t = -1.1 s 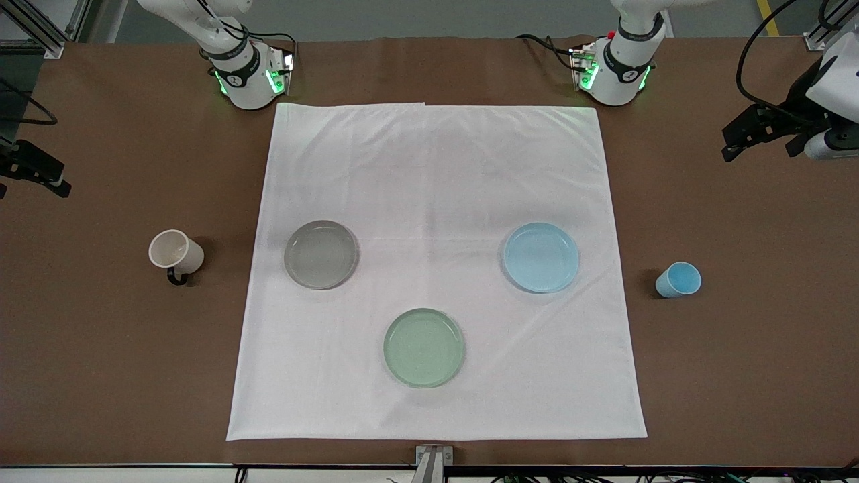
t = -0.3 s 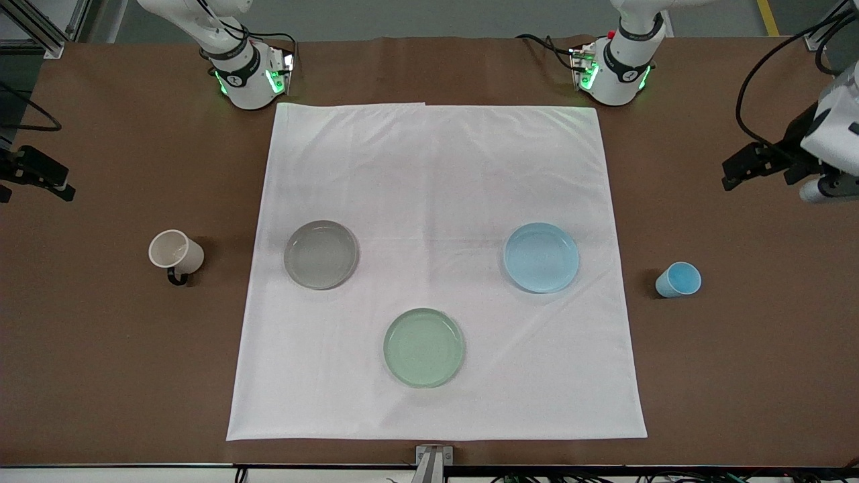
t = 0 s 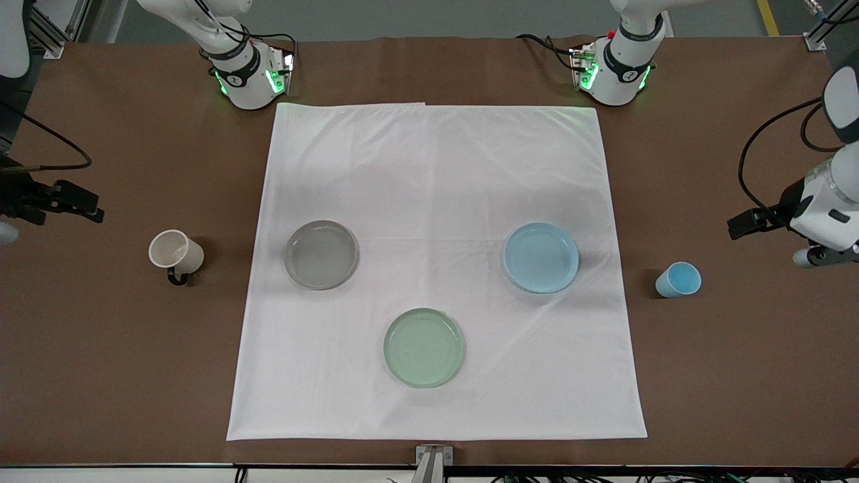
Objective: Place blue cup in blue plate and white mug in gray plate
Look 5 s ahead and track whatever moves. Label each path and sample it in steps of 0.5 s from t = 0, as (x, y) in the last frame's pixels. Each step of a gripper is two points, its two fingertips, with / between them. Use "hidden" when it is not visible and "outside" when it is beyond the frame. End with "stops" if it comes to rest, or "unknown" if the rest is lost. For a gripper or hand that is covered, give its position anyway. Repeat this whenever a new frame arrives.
blue cup: (678, 280) (678, 280) (678, 280) (675, 280) (644, 273) (598, 265) (557, 257) (540, 254) stops
white mug with black handle: (177, 254) (177, 254) (177, 254) (177, 254) (177, 254) (176, 253) (174, 252) (200, 243) (272, 230) (318, 237) (322, 243)
robot's left gripper: (733, 234)/(784, 226) (707, 263)/(746, 254) (681, 275)/(707, 269) (682, 275)/(690, 273) (669, 275)/(671, 275) (586, 254)/(587, 253) (547, 249)/(549, 248) (548, 269)/(568, 260) (634, 294)/(680, 285) (717, 254)/(776, 248) (737, 180)/(795, 174)
robot's right gripper: (46, 219)/(100, 217) (101, 258)/(147, 255) (138, 291)/(176, 283) (151, 284)/(187, 276) (161, 281)/(187, 274) (167, 281)/(182, 277) (171, 280)/(178, 278) (168, 273)/(176, 271) (271, 262)/(279, 262) (312, 267)/(319, 267) (315, 270)/(322, 270)

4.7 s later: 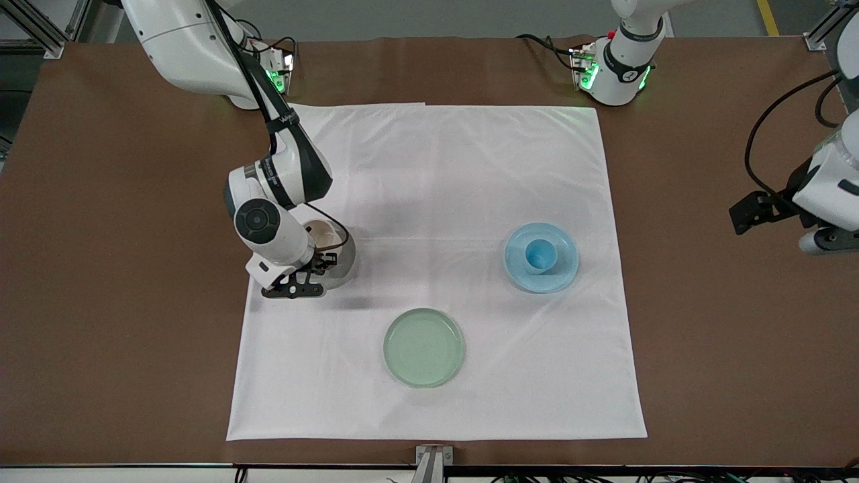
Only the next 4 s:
robot's left gripper: (739, 229)/(800, 222) (732, 160)/(789, 154) (717, 143)/(773, 139) (710, 146)/(766, 142) (708, 154)/(763, 151) (707, 158)/(762, 154) (707, 170)/(762, 166) (706, 173)/(760, 170) (712, 163)/(767, 160)
robot's right gripper: (314, 269)/(321, 269) (315, 271)/(322, 270) (307, 270)/(327, 269) (254, 230)/(296, 230) (127, 178)/(173, 181) (80, 187)/(127, 189) (35, 192)/(88, 194) (26, 194)/(81, 195) (16, 192)/(72, 194)

